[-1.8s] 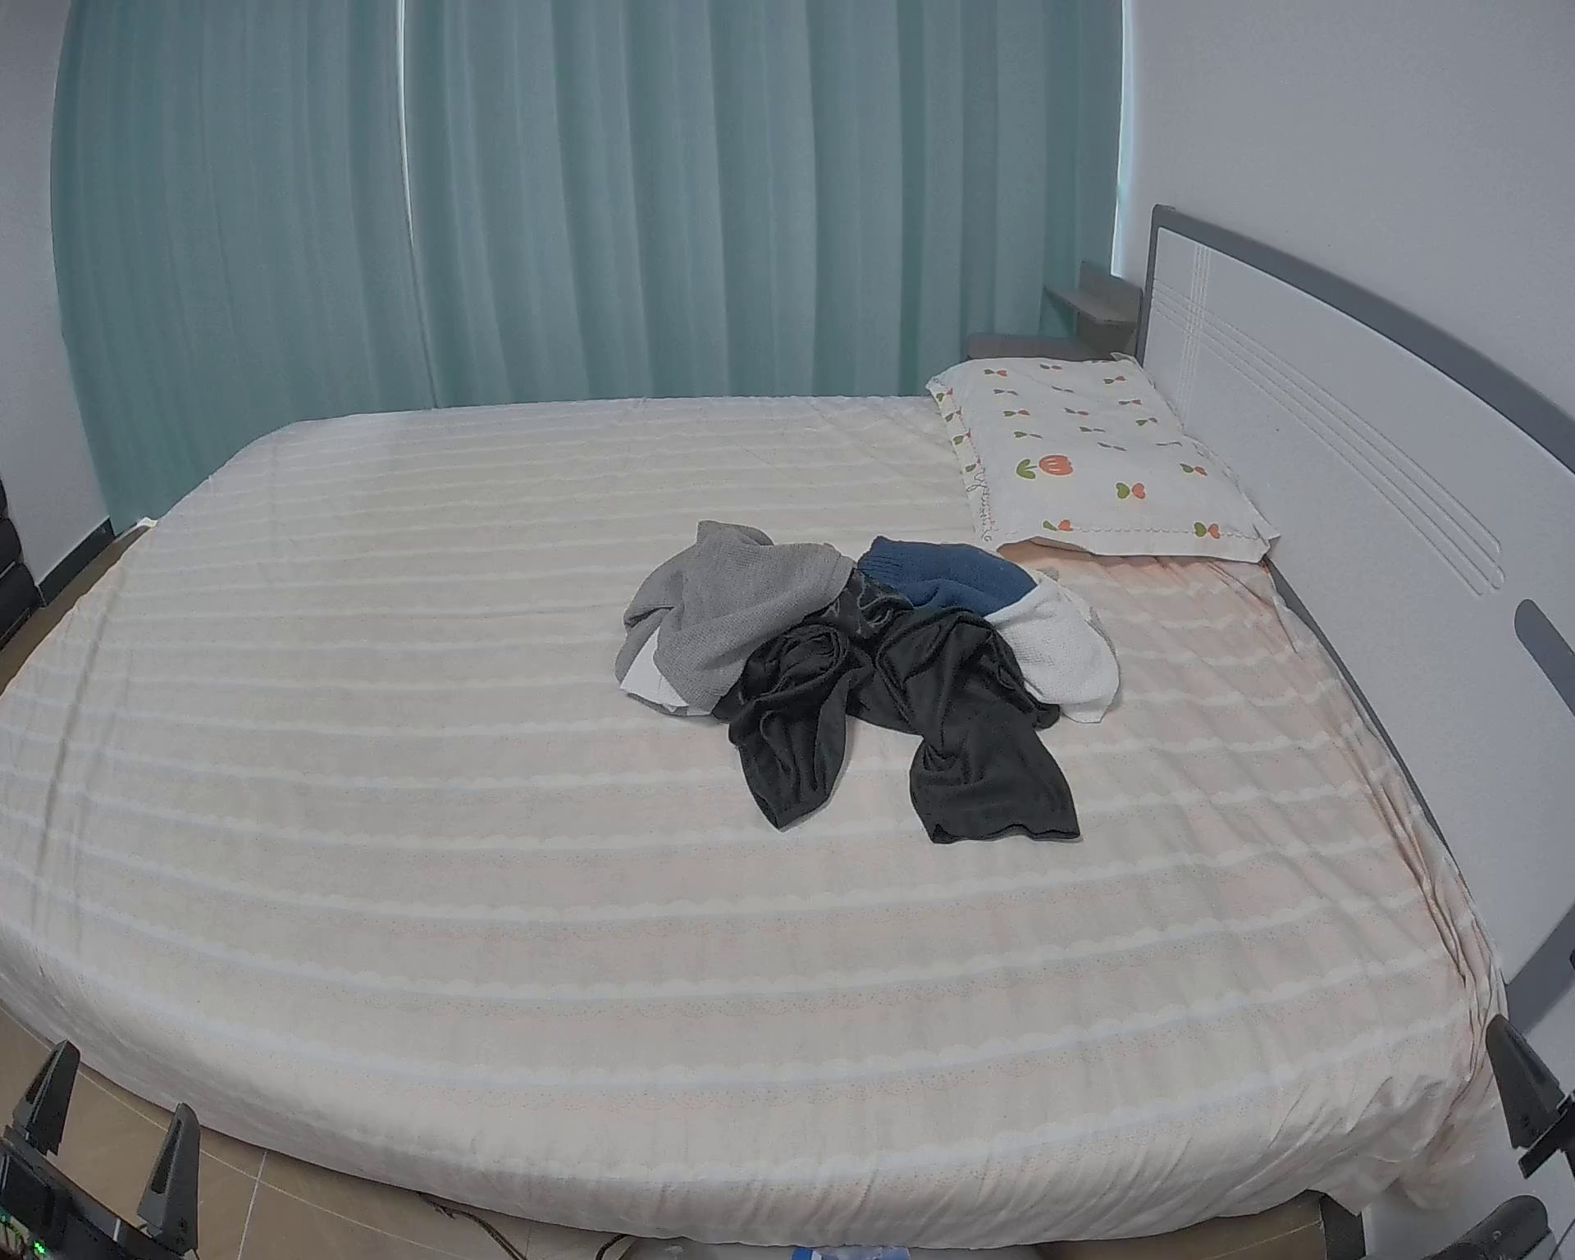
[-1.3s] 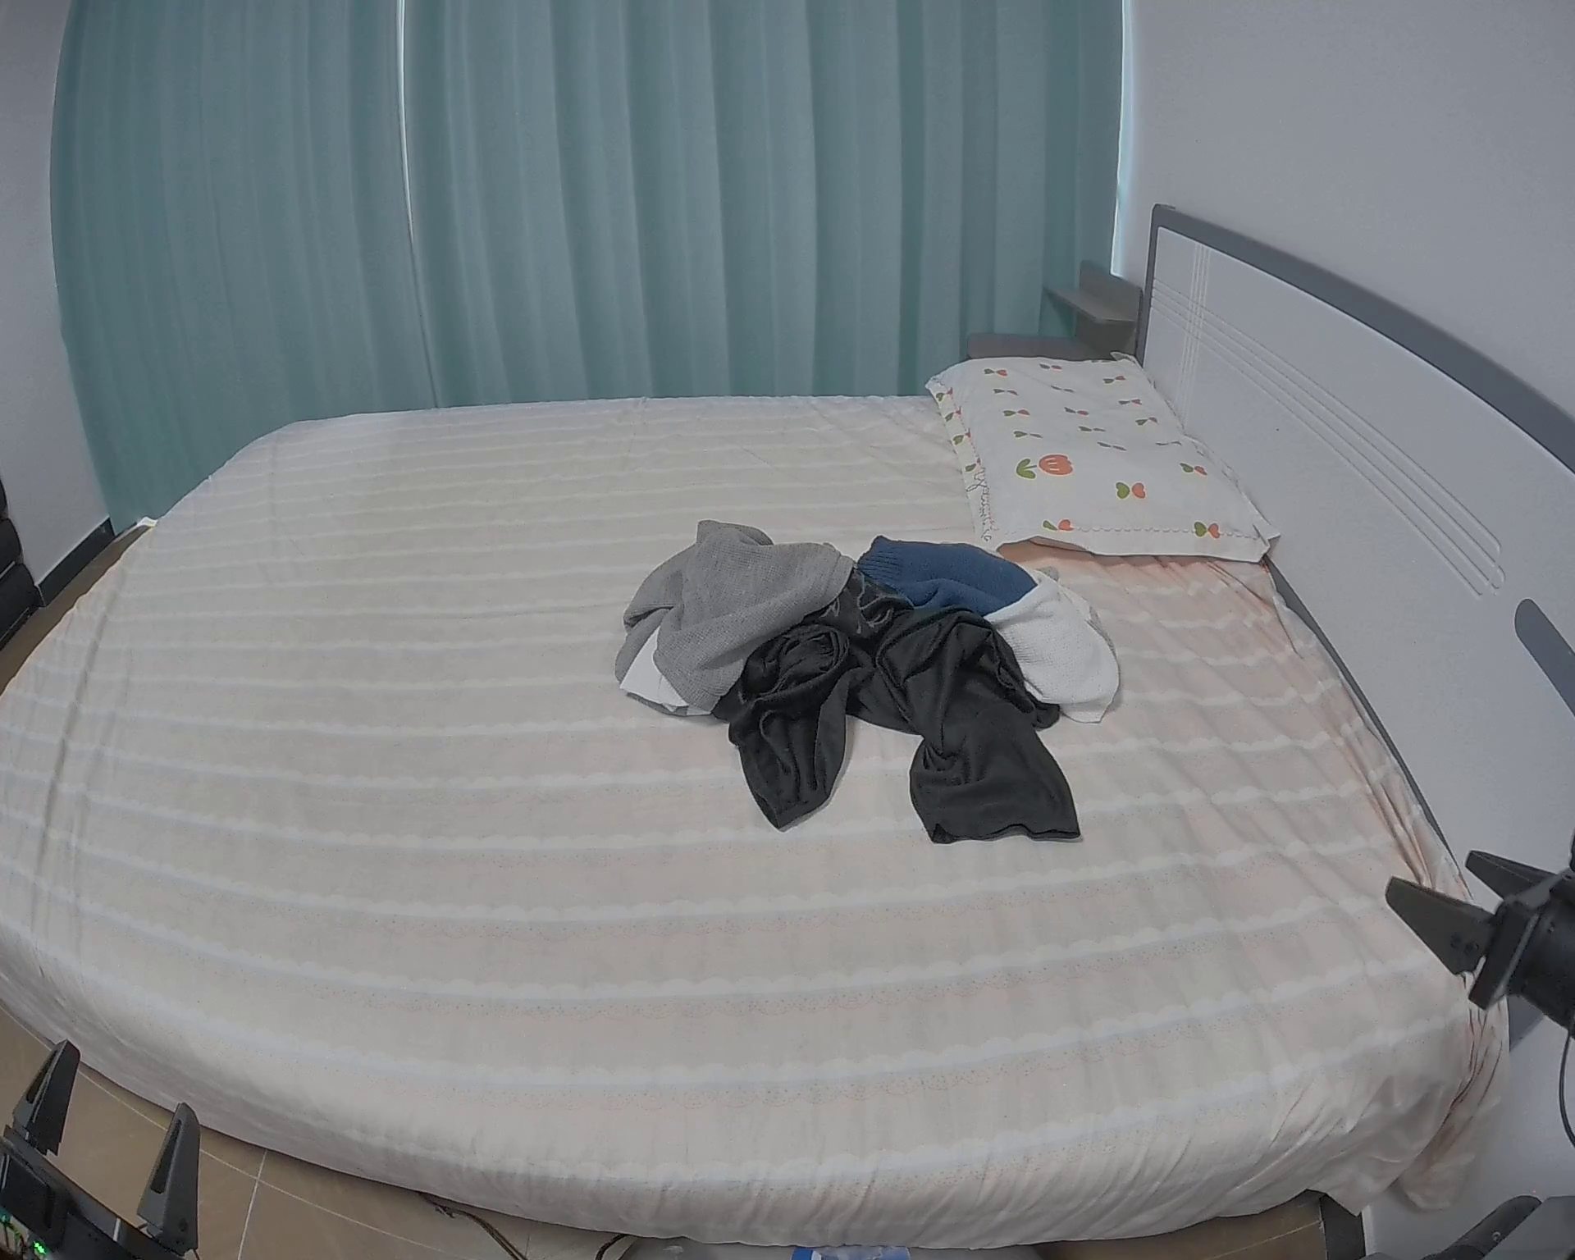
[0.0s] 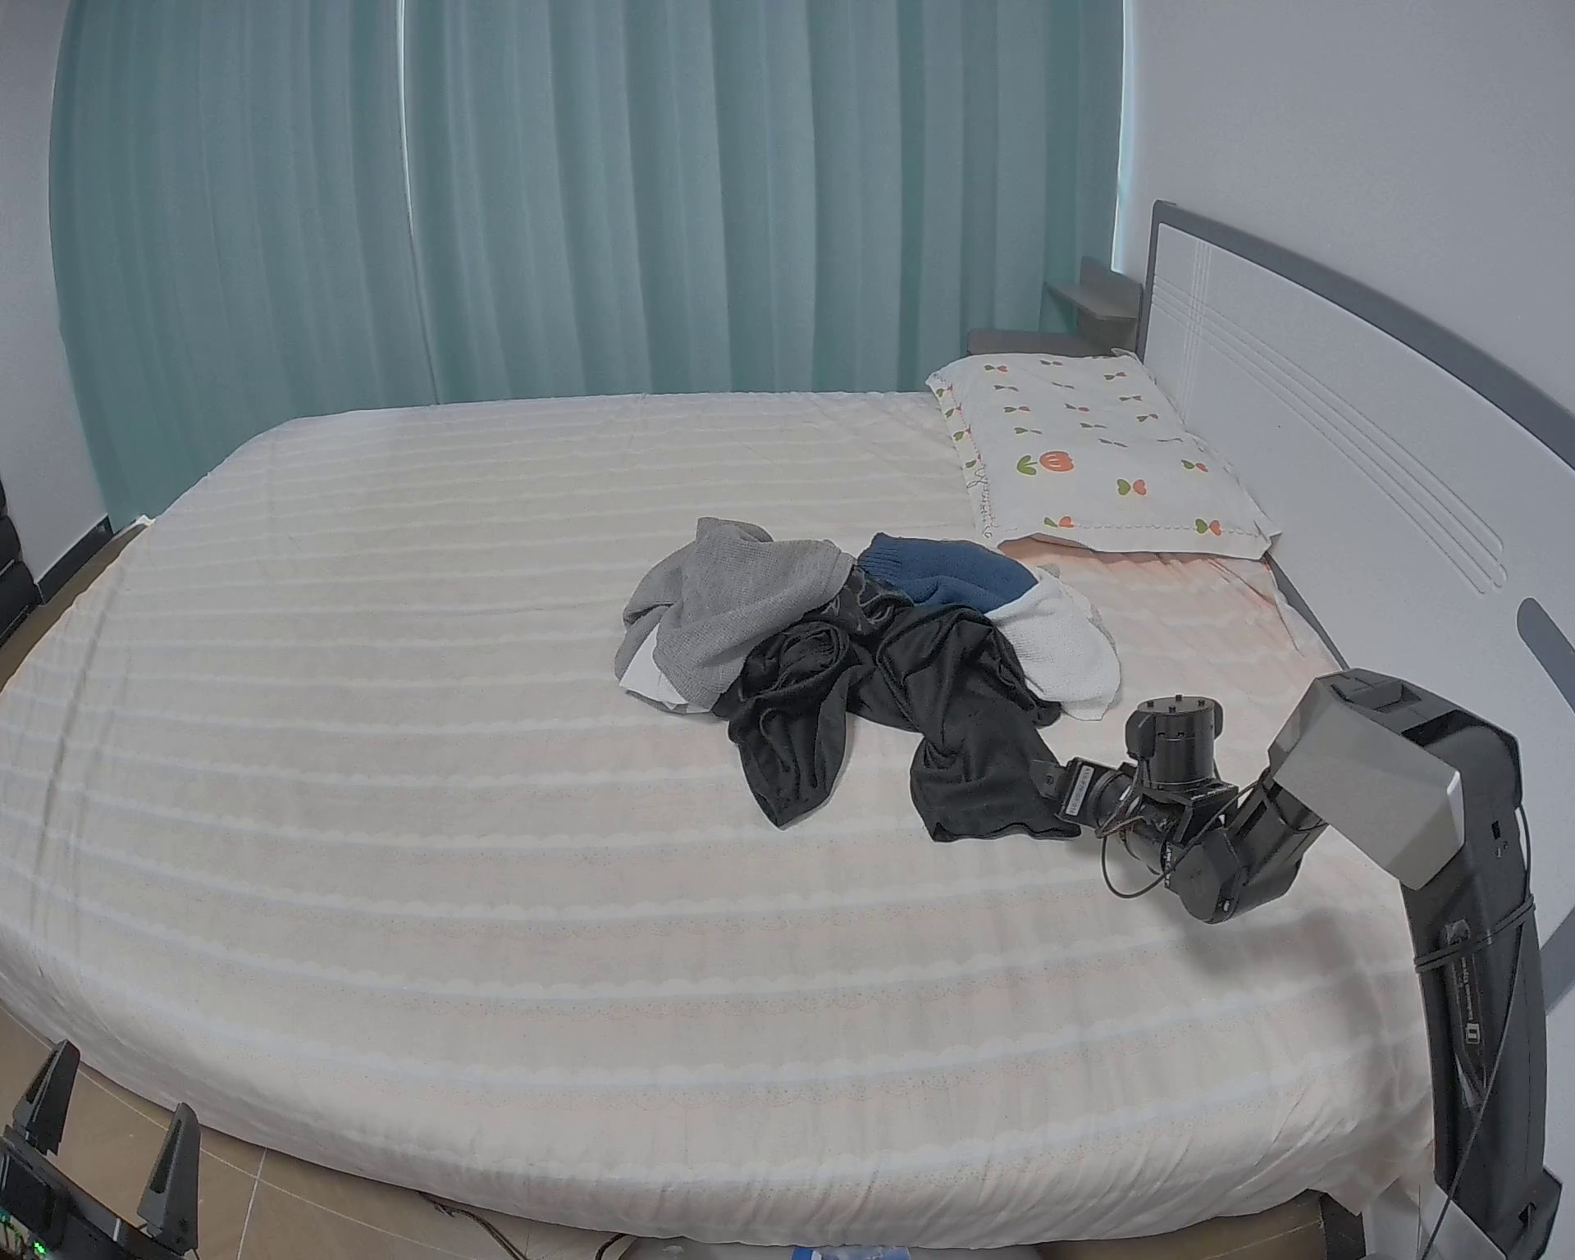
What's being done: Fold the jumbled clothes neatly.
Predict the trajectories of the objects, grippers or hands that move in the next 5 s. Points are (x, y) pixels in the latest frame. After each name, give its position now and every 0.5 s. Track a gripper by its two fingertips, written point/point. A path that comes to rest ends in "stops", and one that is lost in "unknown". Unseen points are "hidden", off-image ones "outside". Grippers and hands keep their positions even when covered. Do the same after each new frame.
black T-shirt: (901, 716) (901, 716) (901, 715) (898, 711) (898, 705) (913, 692) (929, 687) (950, 695) (975, 703) (995, 704) (995, 703)
robot's left gripper: (77, 1048)/(188, 1110) (77, 1048)/(188, 1110) (77, 1048)/(188, 1110) (77, 1048)/(188, 1110) (75, 1045)/(189, 1111) (73, 1045)/(185, 1107) (5, 964)/(96, 1017) (127, 802)/(238, 848) (424, 775)/(560, 795) (748, 837)/(884, 851) (766, 835)/(893, 830)
robot's right gripper: (1040, 756)/(1124, 781) (997, 764)/(1079, 785) (1034, 759)/(1039, 761) (1005, 760)/(1008, 763) (1035, 665)/(1038, 668) (1033, 562)/(1037, 564) (1064, 539)/(1067, 542) (1067, 544)/(1071, 547) (1079, 494)/(1083, 498) (1083, 423)/(1086, 428) (1112, 349)/(1115, 355)

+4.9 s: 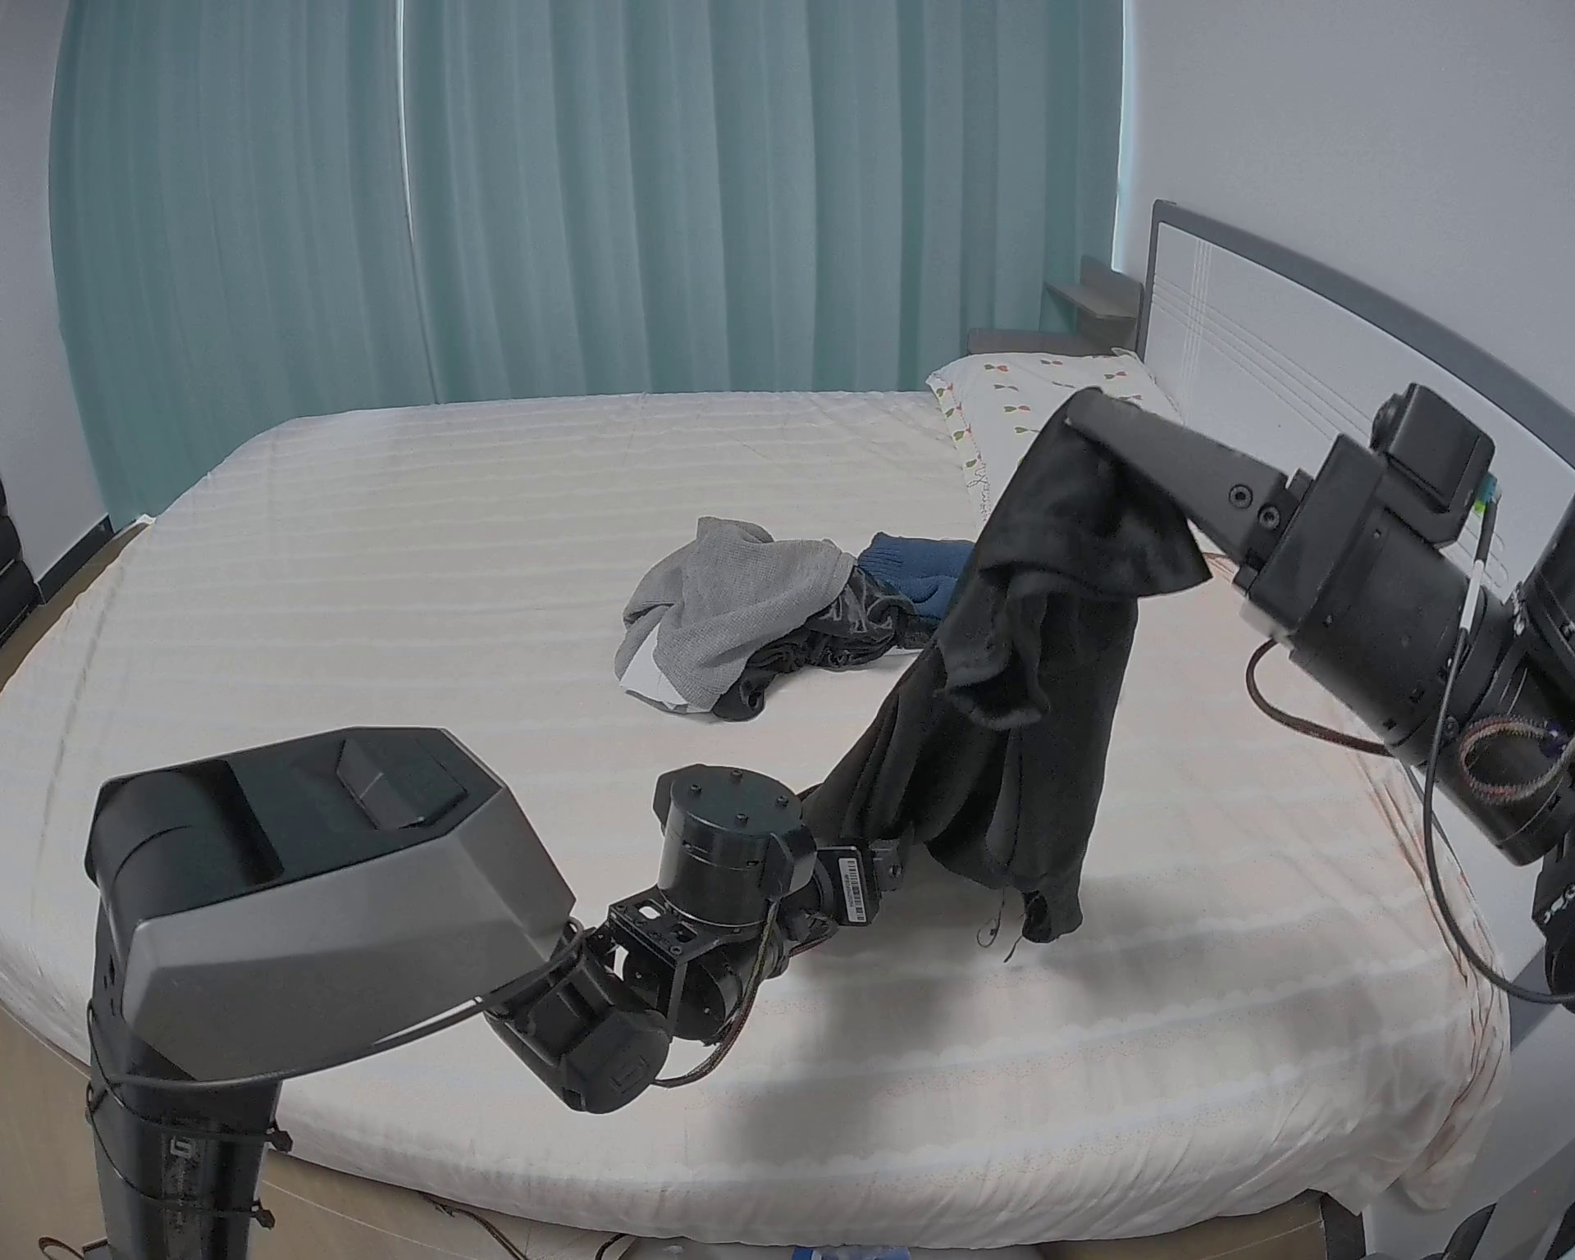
black T-shirt: (997, 696) (988, 729) (979, 761) (918, 700) (874, 778) (865, 833) (869, 815) (864, 815) stops
robot's left gripper: (769, 829)/(898, 826) (749, 853)/(861, 839) (743, 817)/(753, 815) (585, 616)/(594, 611) (552, 708)/(560, 702) (571, 804)/(579, 798) (578, 786)/(586, 780) (547, 774)/(555, 768) (524, 762)/(531, 755) stops
robot's right gripper: (1101, 374)/(1103, 380) (1164, 304)/(1166, 310) (1154, 395)/(1157, 399) (1131, 290)/(1135, 295) (1119, 555)/(1124, 559) (1091, 646)/(1095, 650) (1099, 648)/(1104, 651) (1098, 646)/(1102, 649) (1078, 620)/(1083, 623) (1075, 593)/(1079, 596) (1061, 568)/(1066, 571)

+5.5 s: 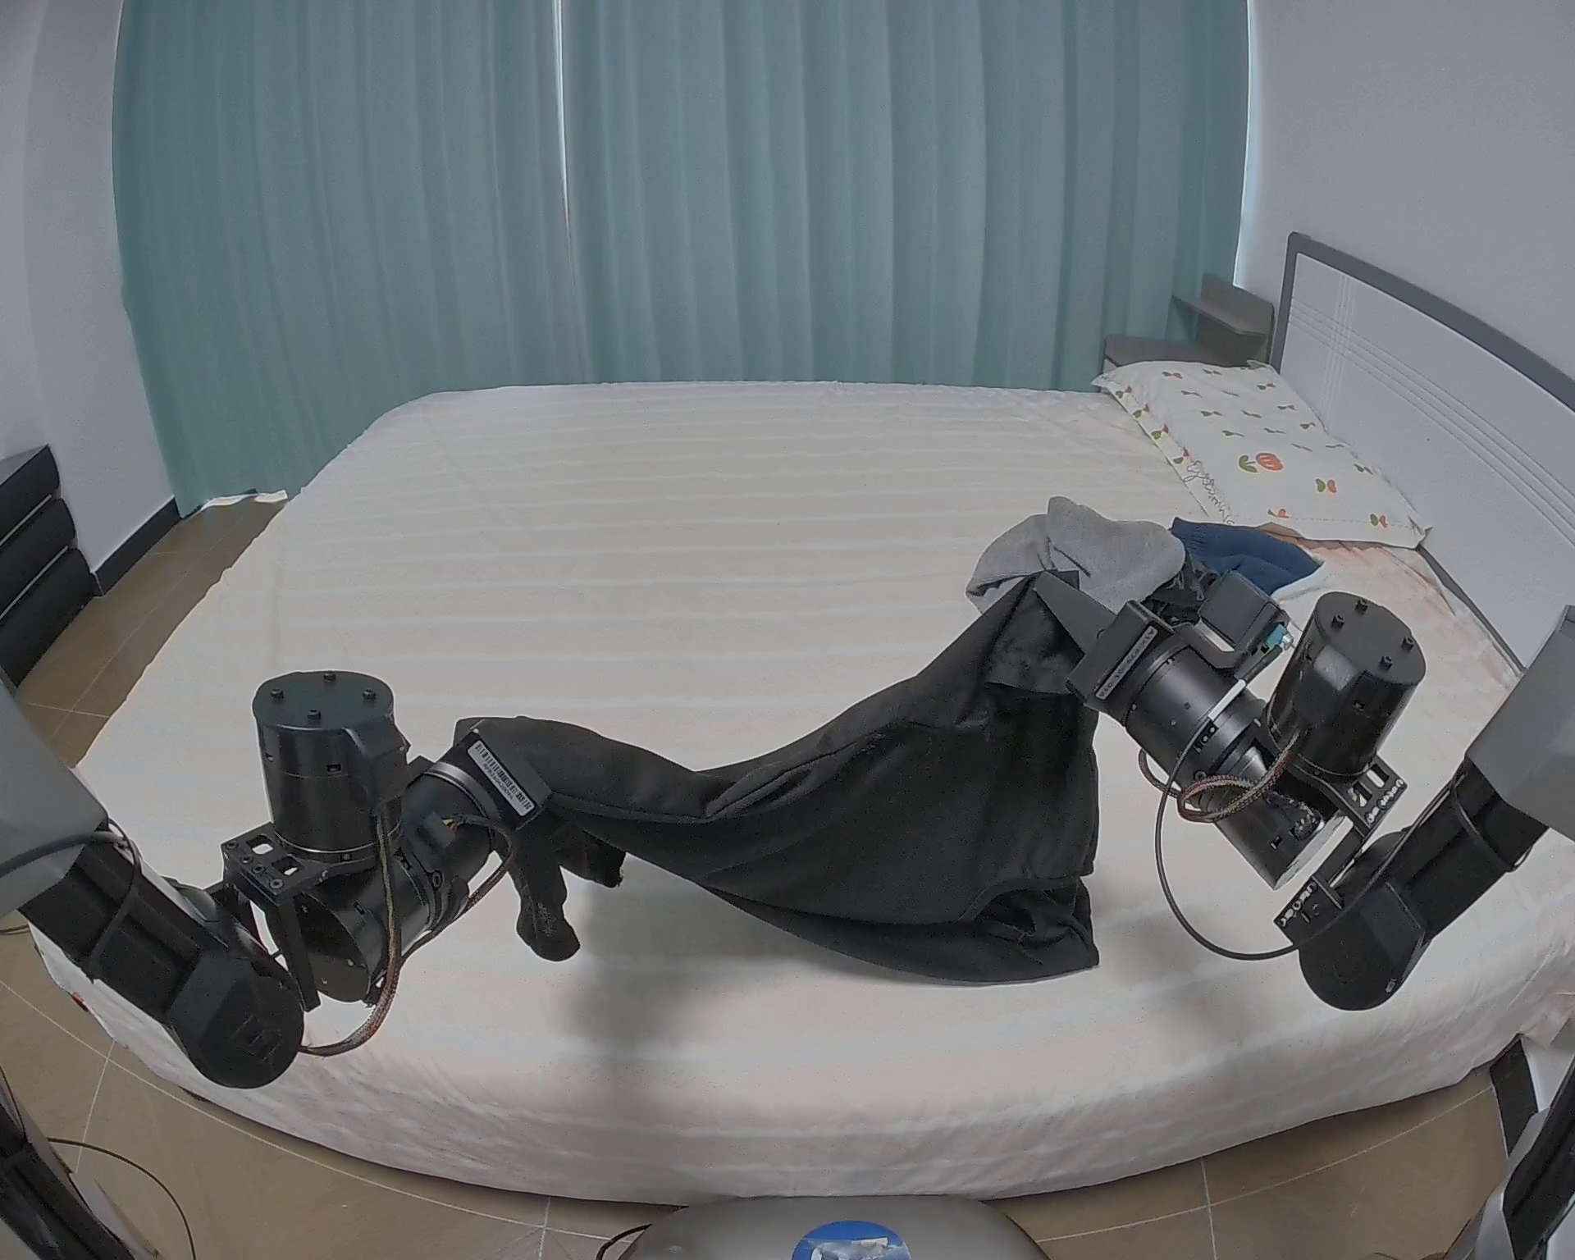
black T-shirt: (854, 815) (861, 832) (888, 780) (946, 656) (942, 628) (913, 754) (885, 880) (868, 925) (858, 916) (848, 907) (839, 900)
robot's left gripper: (518, 759)/(525, 753) (521, 777)/(529, 771) (510, 798)/(519, 792) (458, 742)/(467, 735) (489, 703)/(497, 694) (589, 740)/(596, 732) (632, 789)/(639, 782) (596, 845)/(659, 761) (536, 834)/(621, 772) (507, 760)/(600, 712) (514, 792)/(602, 743)
robot's right gripper: (1056, 569)/(1060, 572) (1078, 599)/(1082, 602) (1186, 535)/(1189, 538) (1392, 149)/(1394, 157) (1278, 86)/(1282, 93) (1080, 242)/(1085, 246) (989, 433)/(994, 436) (948, 551)/(1031, 587) (1007, 661)/(1088, 696) (1010, 800)/(1088, 829) (1051, 844)/(1063, 848)

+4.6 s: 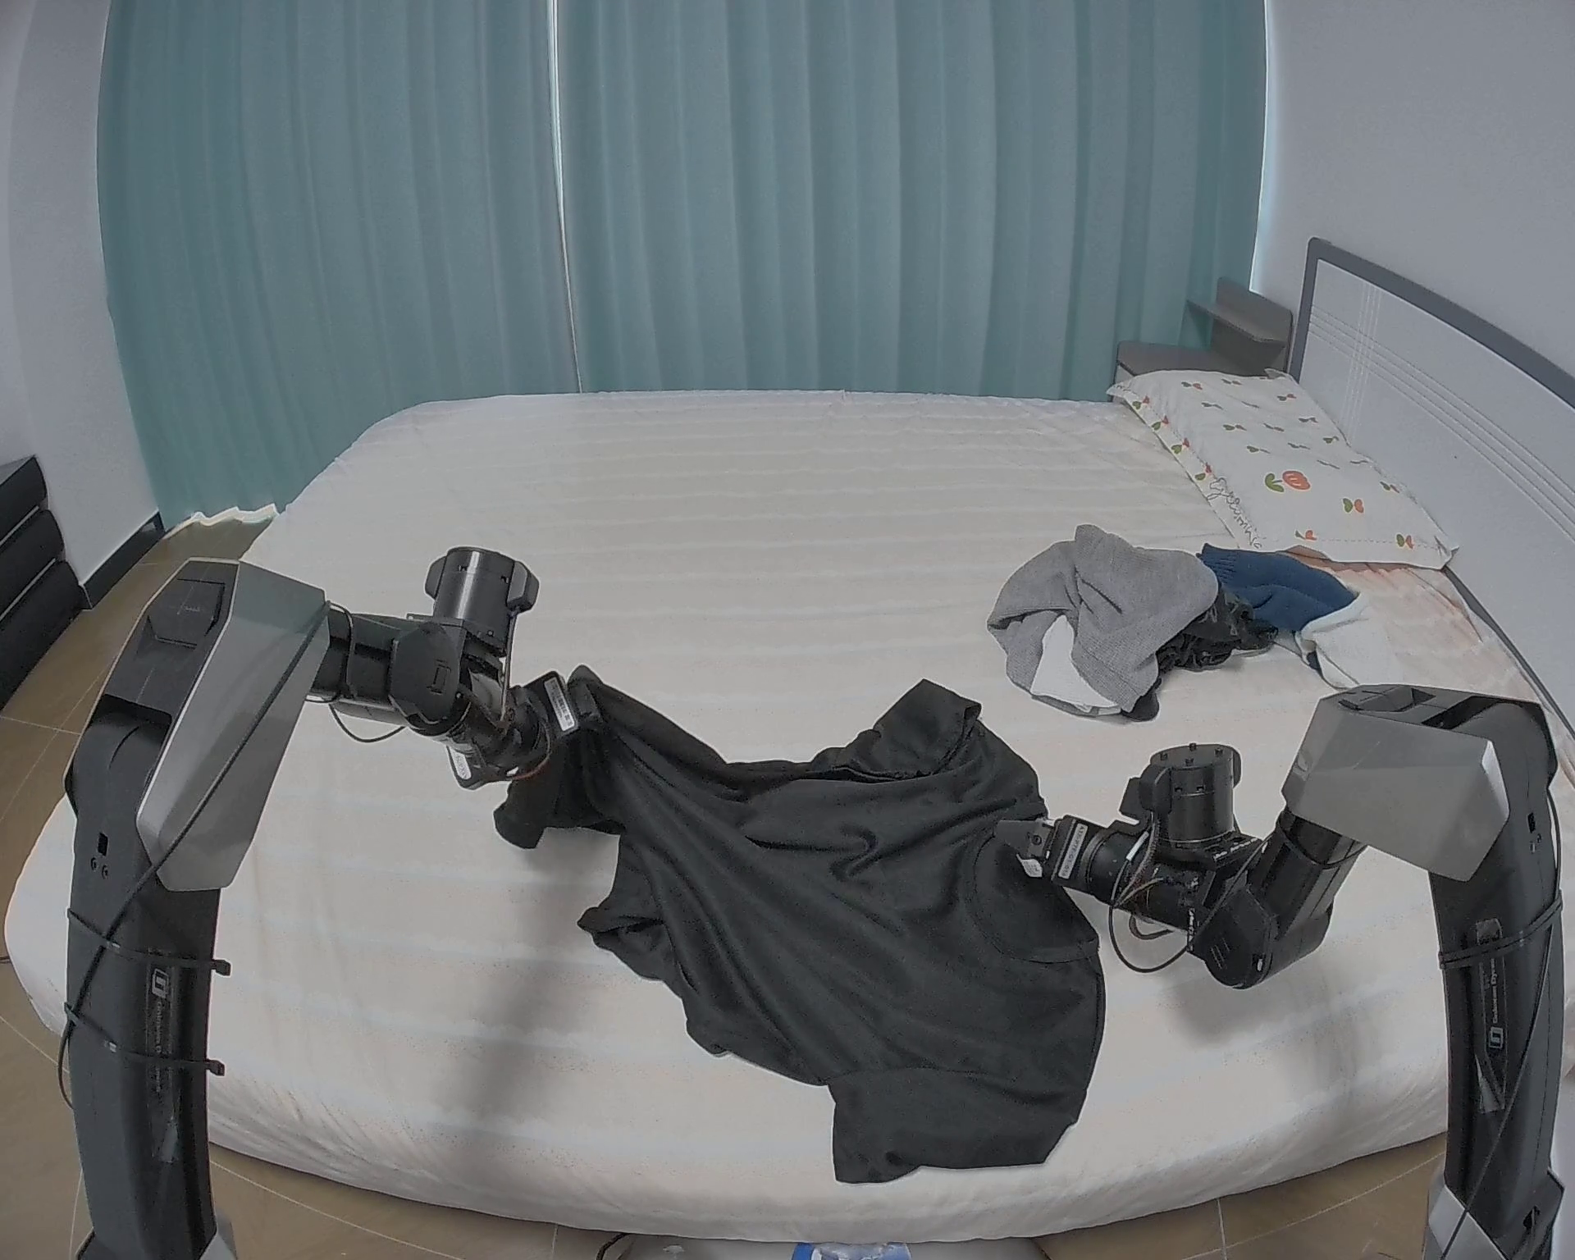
black T-shirt: (847, 906) (837, 898) (832, 896) (832, 898) (832, 898) (836, 898) (851, 898) (857, 898) (828, 904) (798, 912) (783, 918)
robot's left gripper: (506, 775)/(598, 729) (513, 782)/(600, 731) (503, 759)/(582, 702) (510, 807)/(591, 744) (498, 884)/(577, 814) (557, 932)/(641, 863) (566, 946)/(652, 883) (600, 932)/(606, 929) (505, 979)/(511, 977) (392, 1050)/(398, 1048) (413, 1062)/(419, 1060)
robot's right gripper: (1007, 815)/(1086, 844) (1074, 821)/(1078, 823) (1120, 789)/(1134, 796) (1044, 841)/(1119, 875) (1035, 907)/(1104, 931) (1079, 920)/(1084, 922) (1135, 848)/(1140, 851) (1130, 853)/(1134, 856) (1128, 852)/(1132, 855) (1126, 853)/(1131, 856) (1093, 824)/(1153, 861)

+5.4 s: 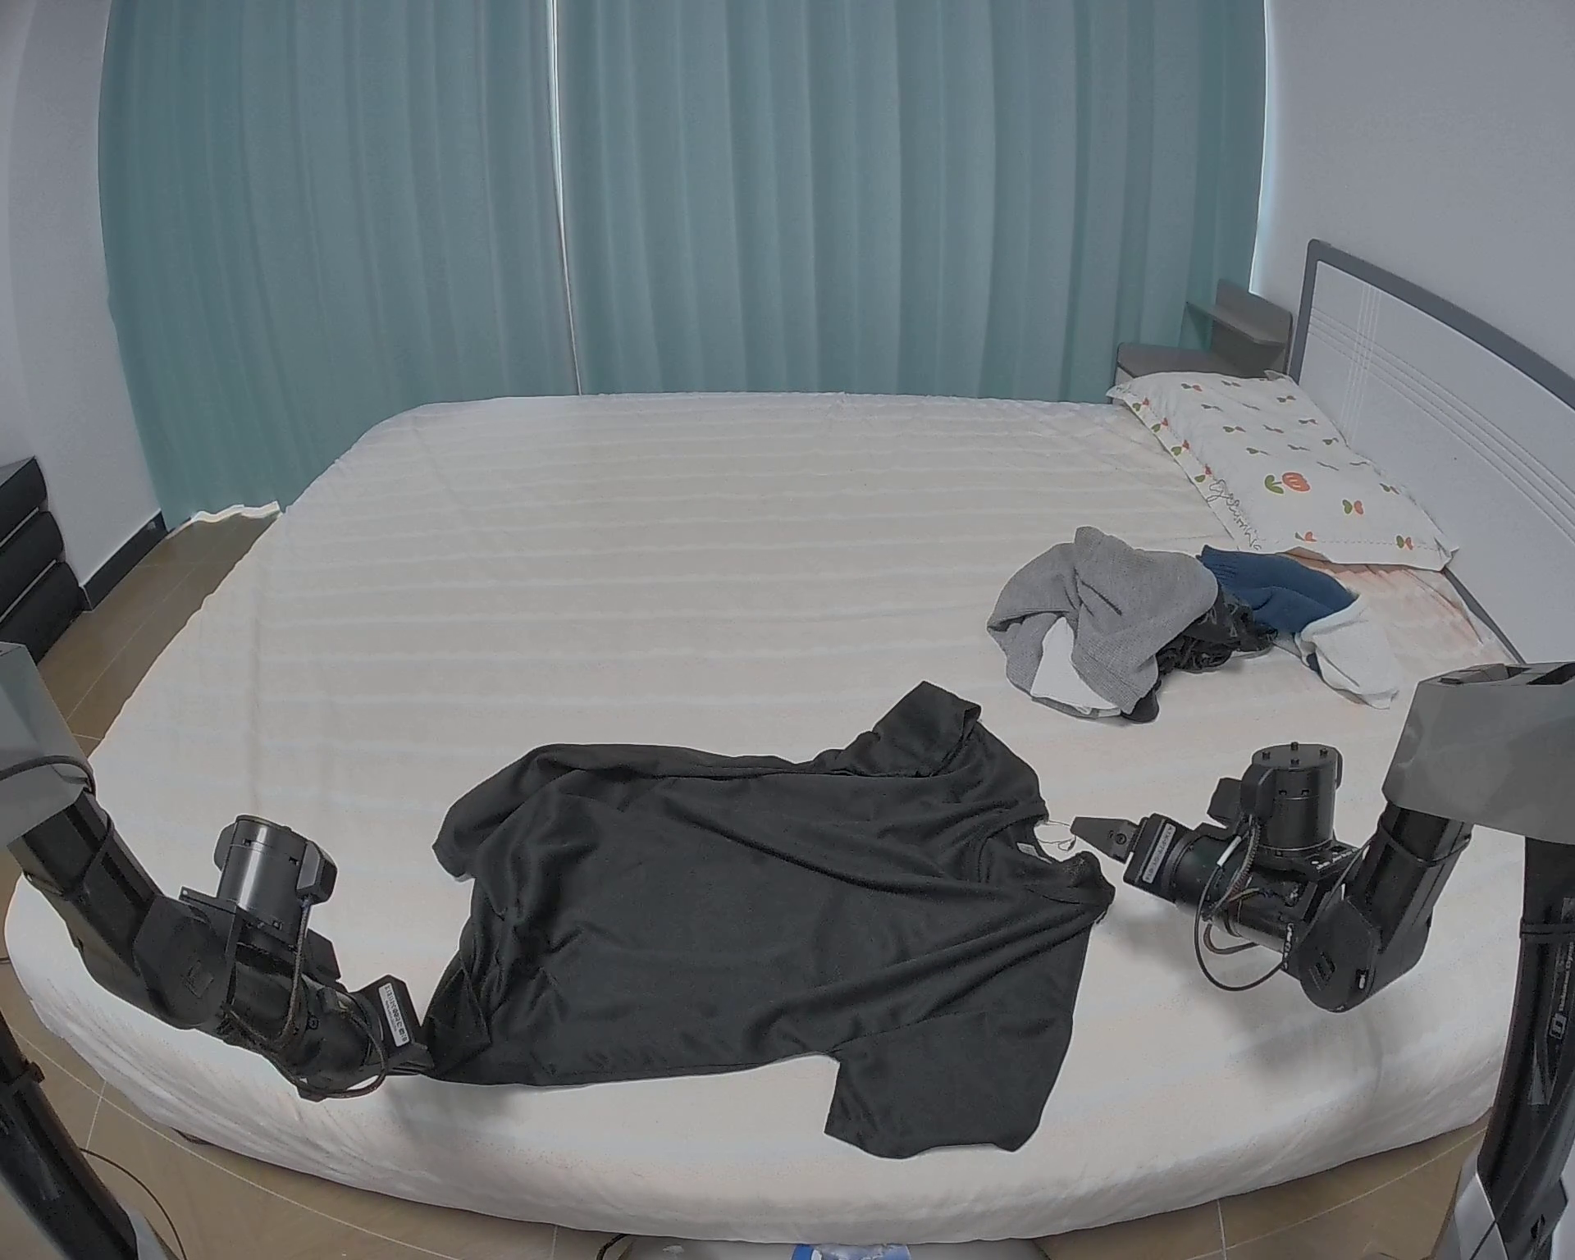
black T-shirt: (783, 920) (783, 920) (783, 920) (784, 922) (791, 933) (794, 951) (790, 963) stops
robot's left gripper: (423, 1068)/(429, 1066) (421, 1071)/(426, 1068) (422, 1064)/(428, 1061) (423, 1065)/(429, 1062) (419, 1063)/(424, 1061) (403, 1071)/(409, 1068) (368, 1096)/(437, 1071) (362, 999)/(445, 936) (419, 829)/(490, 757) (446, 847)/(511, 779) (428, 870)/(497, 808)
robot's right gripper: (1080, 814)/(1155, 851) (1028, 1000)/(1109, 1013) (999, 1028)/(1081, 1035) (1027, 1047)/(1042, 1047) (1098, 1080)/(1103, 1079) (1144, 1143)/(1149, 1141) (1110, 1142)/(1155, 1118) (1069, 1015)/(1150, 1017) (1061, 986)/(1137, 1000) stops

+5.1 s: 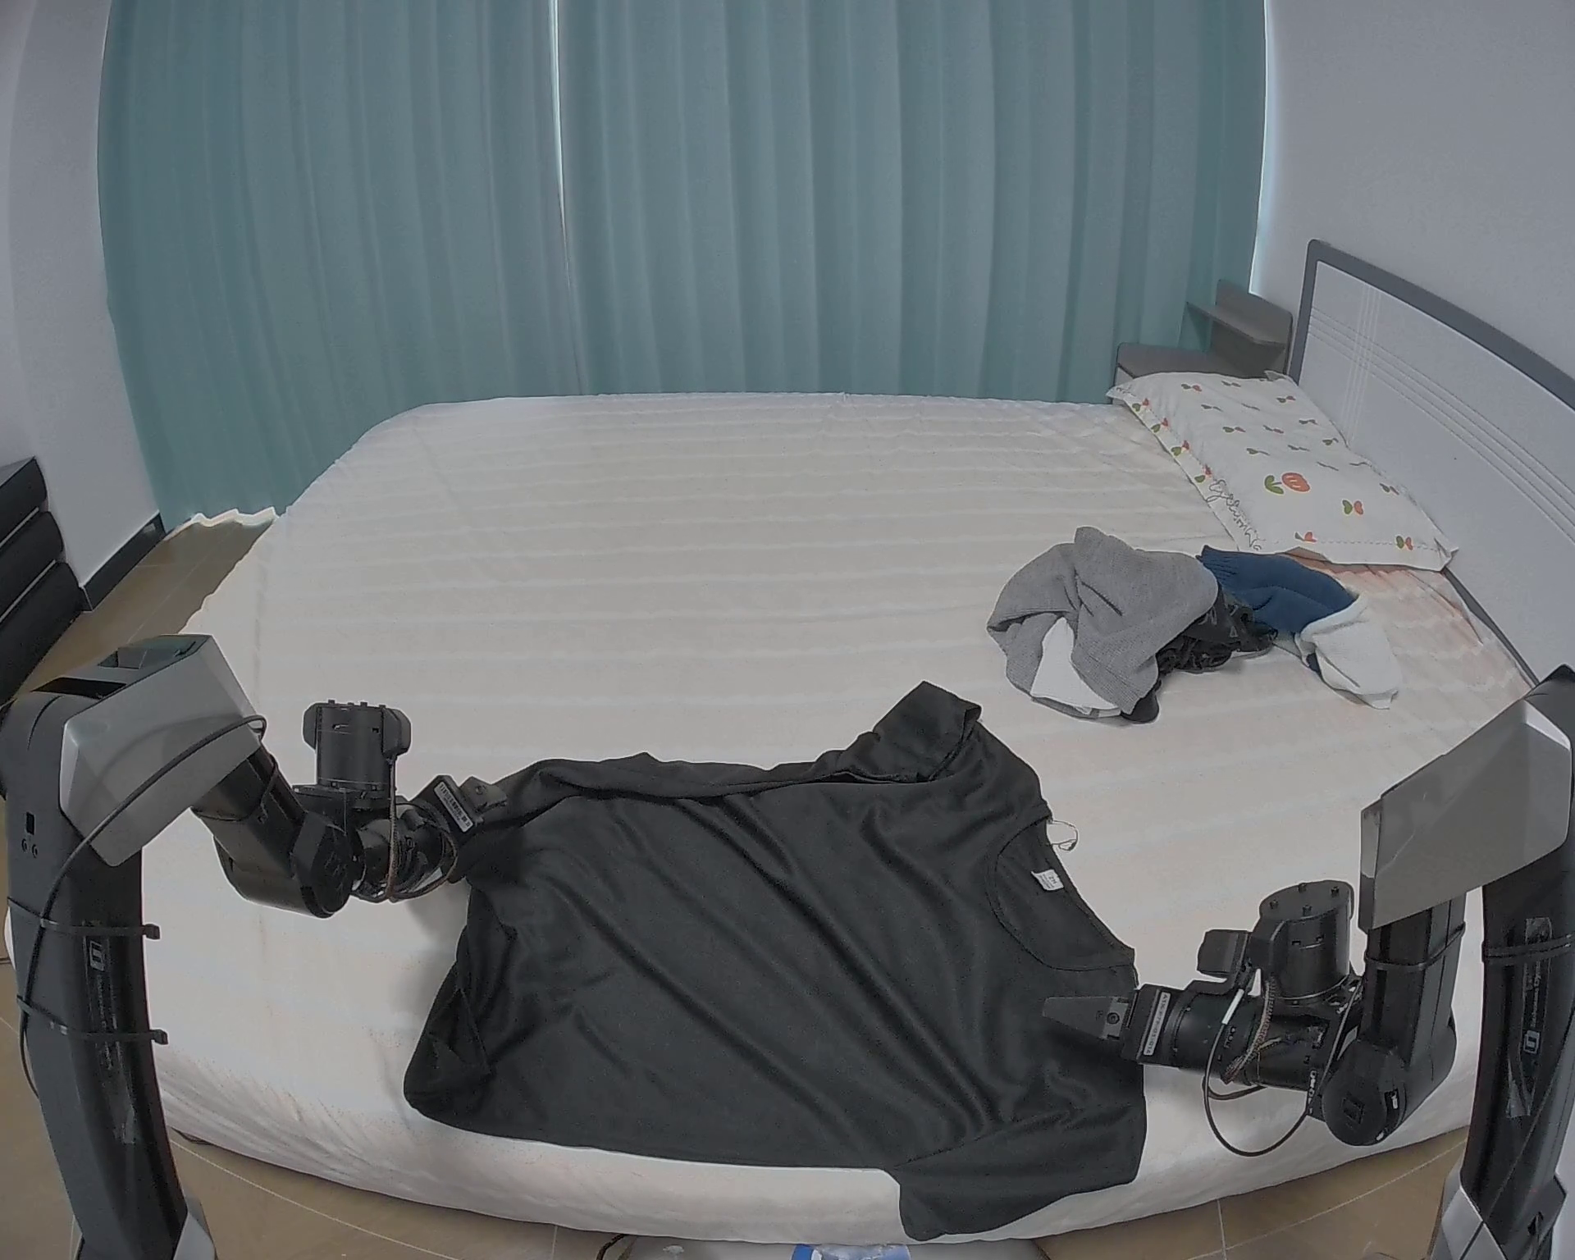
robot's left gripper: (429, 864)/(498, 801) (448, 761)/(452, 757) (446, 682)/(449, 678) (428, 714)/(471, 648) (421, 765)/(464, 690) (422, 783)/(455, 700) (432, 800)/(464, 716) stops
robot's right gripper: (1052, 993)/(1128, 1007) (1050, 991)/(1126, 1005) (1049, 990)/(1125, 1004) (1049, 991)/(1125, 1005) (1050, 954)/(1124, 975) (1001, 809)/(1081, 844) (935, 664)/(1015, 714) (920, 700)/(992, 755) (924, 713)/(978, 755) (977, 663)/(981, 666) (969, 645)/(1027, 692)

